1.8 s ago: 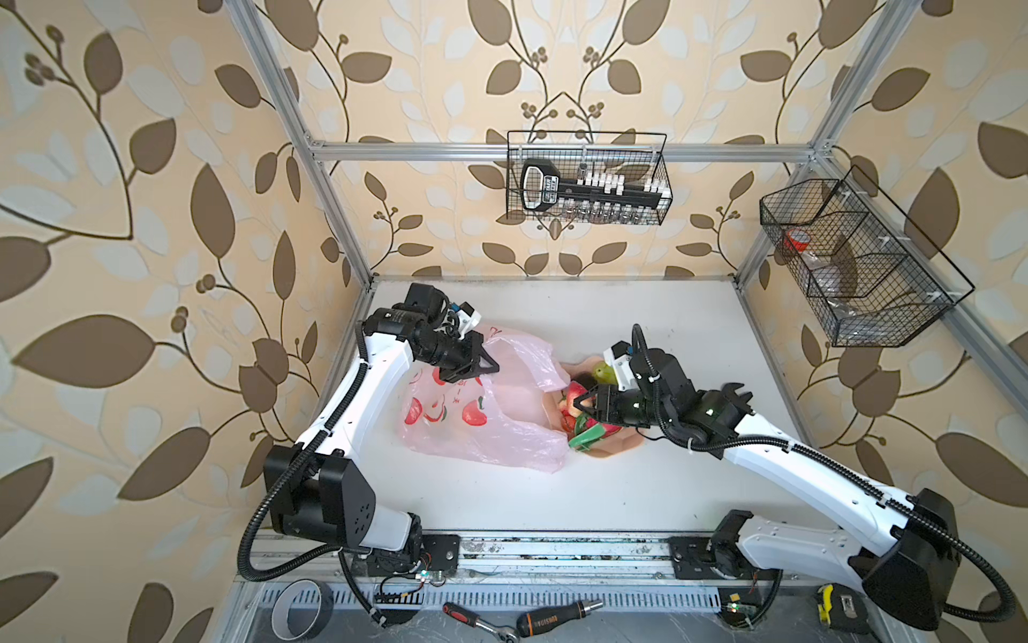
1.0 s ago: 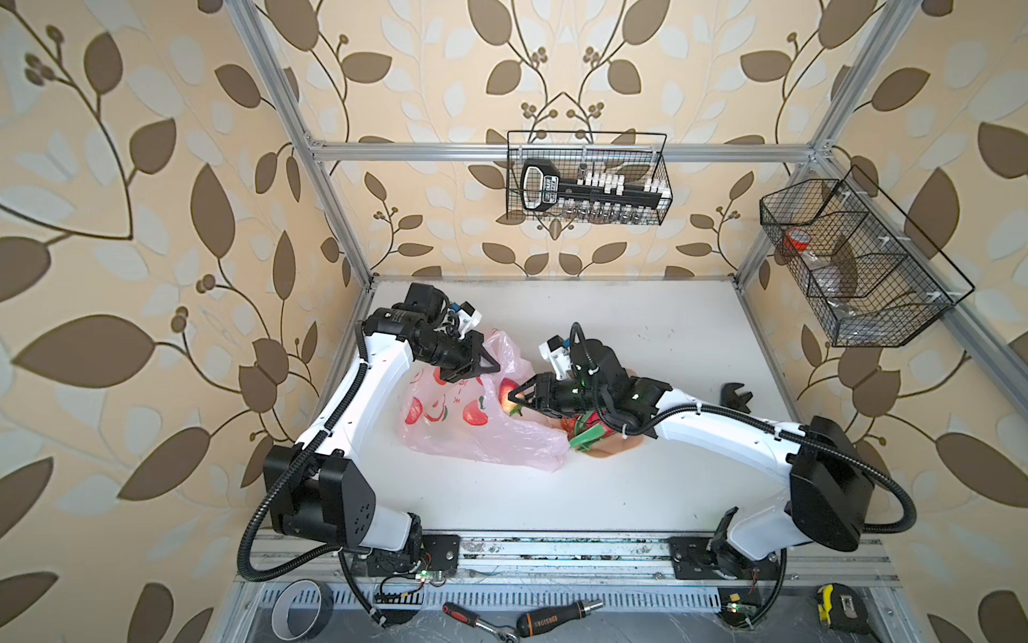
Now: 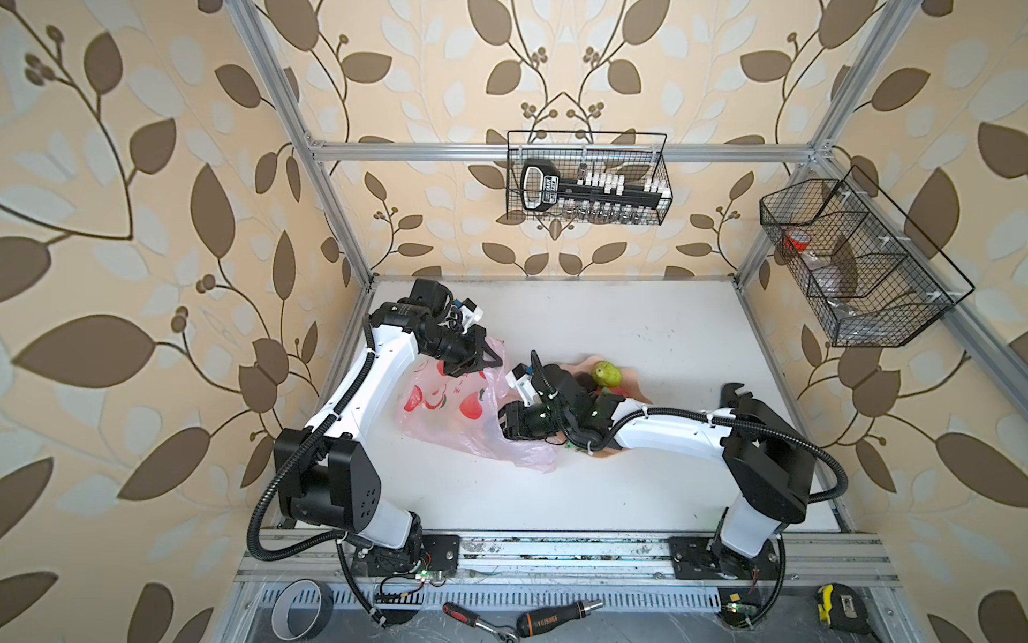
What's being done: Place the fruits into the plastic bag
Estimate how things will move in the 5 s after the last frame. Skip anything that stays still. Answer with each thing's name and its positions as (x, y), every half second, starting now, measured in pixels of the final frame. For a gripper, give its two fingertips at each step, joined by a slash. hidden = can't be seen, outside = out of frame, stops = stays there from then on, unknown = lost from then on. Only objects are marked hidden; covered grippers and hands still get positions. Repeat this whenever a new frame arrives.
pink plastic bag: (472, 405) (473, 407) (474, 408) (465, 405) (458, 404) (468, 407) (487, 413) (501, 416) (500, 407) stops
right gripper: (495, 423)/(500, 410) (492, 420)/(498, 408) (490, 418)/(496, 405) (484, 404)/(490, 391) (480, 402)/(487, 386) (492, 403)/(500, 384) (508, 400)/(516, 385) (519, 397)/(528, 385) (512, 392)/(525, 386) (512, 394)/(524, 389) (548, 375)/(560, 370)

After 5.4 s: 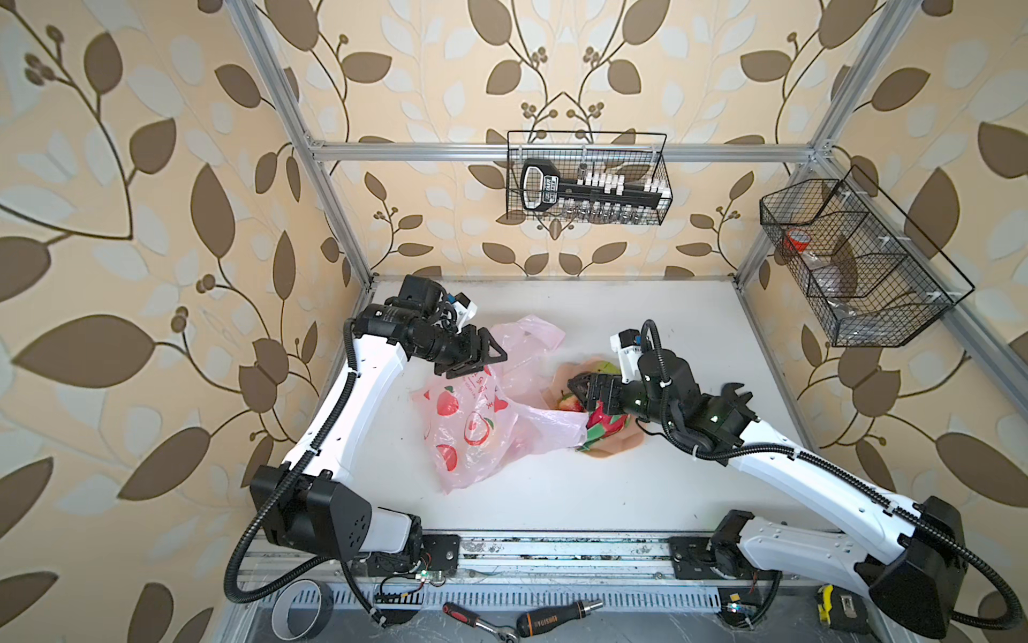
left gripper: (504, 360)/(508, 355) (517, 371)/(520, 367) (501, 389)/(504, 384) (498, 397)/(501, 392) (495, 405)/(498, 400) (497, 403)/(500, 398) stops
right gripper: (567, 384)/(578, 376) (570, 394)/(580, 384) (580, 403)/(589, 392) (588, 406)/(601, 390) (596, 408)/(612, 387) (595, 401)/(610, 381) (599, 397)/(613, 379) (612, 398)/(624, 380) (606, 396)/(619, 377) (595, 397)/(609, 375) (588, 397)/(603, 376)

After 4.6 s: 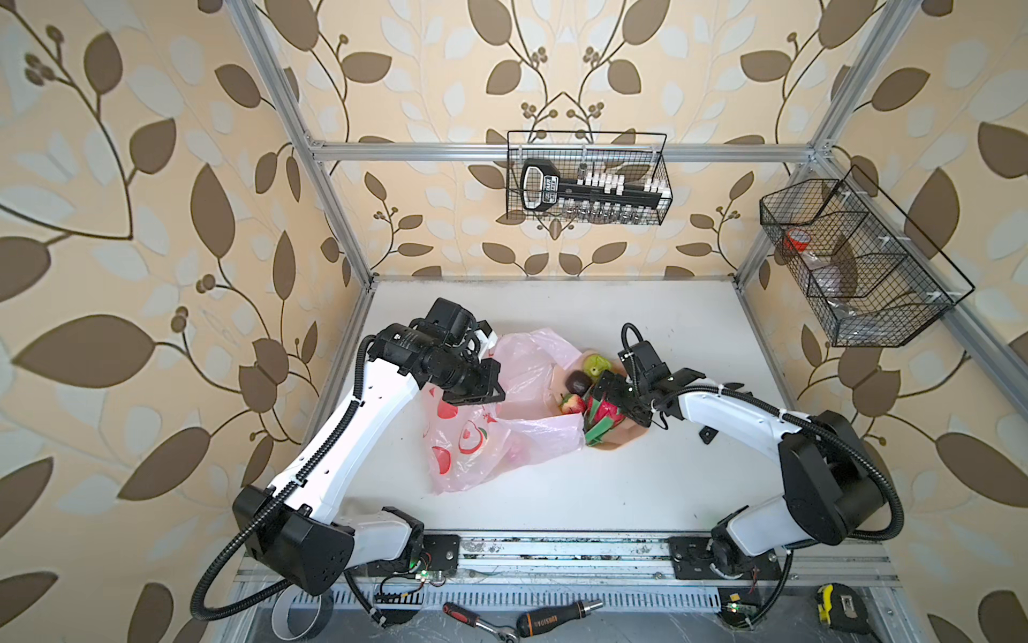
pink dragon fruit with green leaves: (604, 410) (606, 409) (616, 406) (625, 391) (596, 348) (568, 355) (563, 380) (549, 387) (535, 393) (528, 388) (524, 386)
red and yellow strawberry: (570, 403) (571, 406) (586, 419) (595, 423) (596, 424) (596, 425) (596, 428) hidden hidden hidden hidden
right gripper: (593, 397)/(606, 375) (591, 395)/(605, 375) (604, 387)/(620, 367) (612, 374)/(630, 358) (578, 345)/(600, 334) (547, 354)/(568, 348) (541, 388)/(557, 383) (528, 392)/(545, 385) (516, 397)/(534, 388) (512, 388)/(529, 379) (509, 383)/(526, 372)

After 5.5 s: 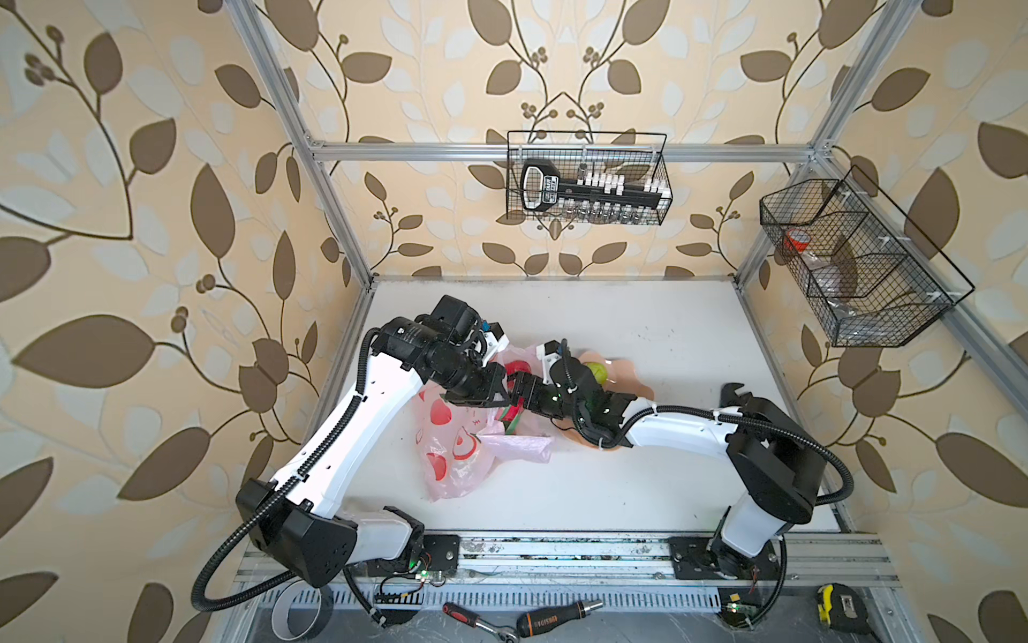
pink dragon fruit with green leaves: (519, 391) (518, 396) (518, 394) (514, 392) (503, 405) (493, 418) (490, 420) (487, 420) (482, 425) (477, 432) (477, 432)
right gripper: (503, 386)/(519, 373) (502, 394)/(518, 380) (504, 391)/(519, 375) (501, 390)/(515, 372) (494, 409)/(503, 389) (487, 429)/(491, 407) (488, 429)/(495, 402) (490, 428)/(493, 394) (496, 418)/(504, 388) (513, 390)/(530, 373) (556, 382)/(570, 367)

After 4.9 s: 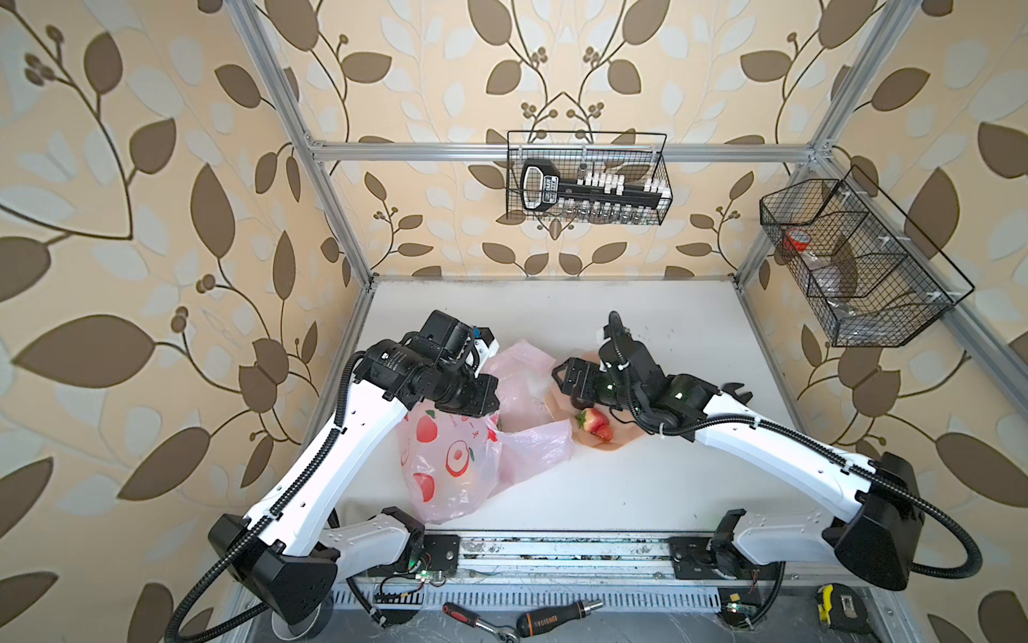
red and yellow strawberry: (593, 423) (593, 423) (593, 423) hidden hidden hidden (595, 395) (589, 387) (575, 381) (537, 397) (506, 423)
round green fruit: hidden (593, 375) (593, 376) hidden hidden hidden hidden (612, 402) (612, 402) hidden (612, 400)
right gripper: (553, 375)/(567, 362) (572, 410)/(581, 390) (581, 428)/(585, 407) (581, 432)/(582, 411) (583, 430)/(580, 412) (587, 419)/(585, 402) (593, 404)/(592, 390) (583, 392)/(591, 381) (567, 386)/(578, 378) (532, 402)/(543, 391) (498, 426)/(504, 415)

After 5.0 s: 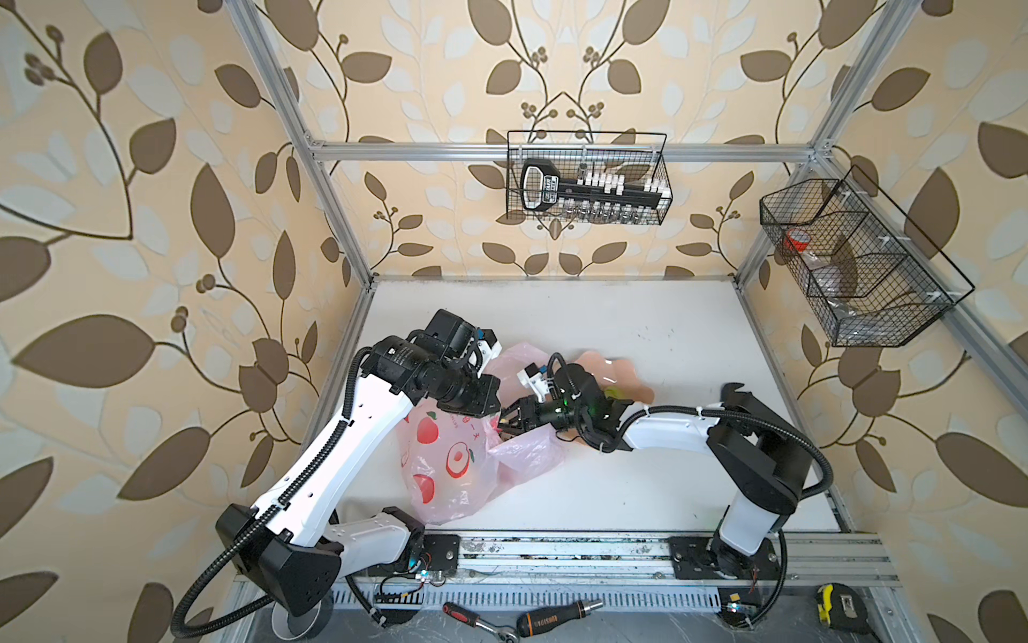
left gripper: (498, 412)/(501, 407) (499, 410)/(502, 405) (500, 408)/(503, 403) (498, 408)/(501, 403) (495, 412)/(498, 407) (498, 412)/(501, 407) (501, 390)/(504, 385) (508, 375)/(512, 371) (502, 397)/(505, 393) (496, 418)/(500, 413) (500, 416)/(503, 412)
right gripper: (498, 426)/(504, 415) (493, 434)/(497, 420) (488, 442)/(490, 424) (498, 448)/(491, 419) (517, 440)/(498, 402) (506, 410)/(503, 400) (513, 415)/(509, 400) (522, 409)/(520, 389) (521, 389)/(527, 372) (524, 368)/(538, 355) (570, 407)/(581, 397)

